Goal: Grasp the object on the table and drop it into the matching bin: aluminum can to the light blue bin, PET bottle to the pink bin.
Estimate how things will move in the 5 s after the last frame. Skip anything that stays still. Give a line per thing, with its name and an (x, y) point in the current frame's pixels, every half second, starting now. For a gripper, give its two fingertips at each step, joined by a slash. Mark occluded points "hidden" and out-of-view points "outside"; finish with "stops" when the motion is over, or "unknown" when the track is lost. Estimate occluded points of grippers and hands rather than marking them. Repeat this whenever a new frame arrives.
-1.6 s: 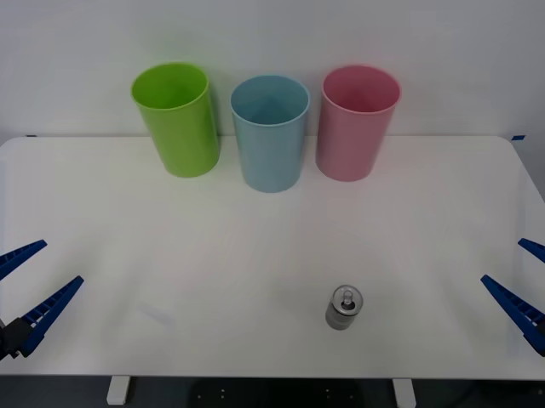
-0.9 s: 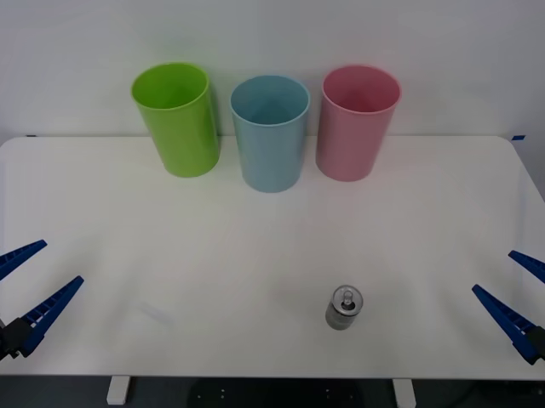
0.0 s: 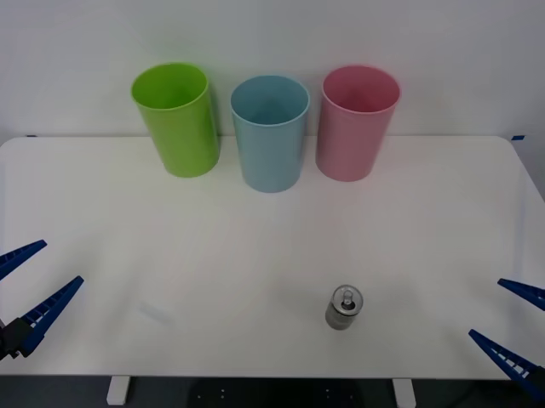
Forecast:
aluminum soda can: (344, 307) (344, 307) (344, 307) (344, 307) (344, 307) (344, 307) (344, 307) (345, 306) (351, 303) (359, 280) (367, 238)
robot's right gripper: (474, 331)/(500, 285) (445, 342)/(468, 293) (414, 340)/(435, 293) (383, 338)/(406, 292) (355, 336)/(380, 291) (333, 329)/(359, 285) (319, 327)/(346, 283) (327, 313)/(338, 295) (333, 301)/(335, 298) (351, 284)/(352, 281) (364, 245)/(366, 243)

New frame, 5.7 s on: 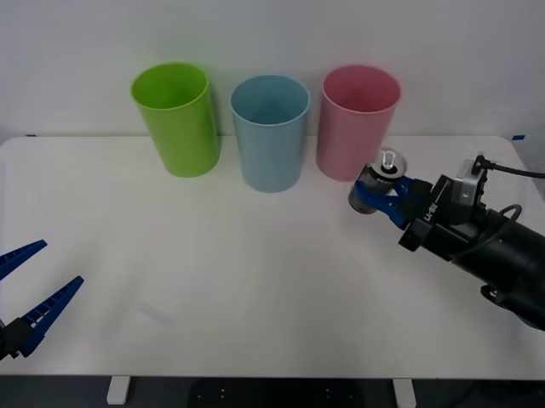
aluminum soda can: (377, 181) (353, 131) (328, 82) (303, 62) (278, 44) (267, 46) (267, 68) hidden hidden hidden hidden
robot's right gripper: (358, 171)/(360, 169) (339, 118)/(341, 116) (312, 78)/(314, 76) (286, 49)/(289, 48) (265, 40)/(268, 39) (256, 38)/(259, 38) (245, 42)/(270, 34) (236, 46)/(282, 32) (256, 69)/(301, 48) (288, 122)/(329, 91) (331, 179)/(366, 138)

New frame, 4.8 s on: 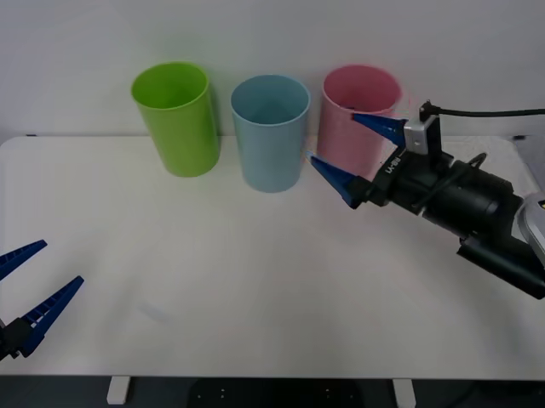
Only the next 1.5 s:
robot's right gripper: (313, 155)/(350, 117) (358, 210)/(391, 165) (396, 255)/(425, 207) (409, 287)/(438, 237)

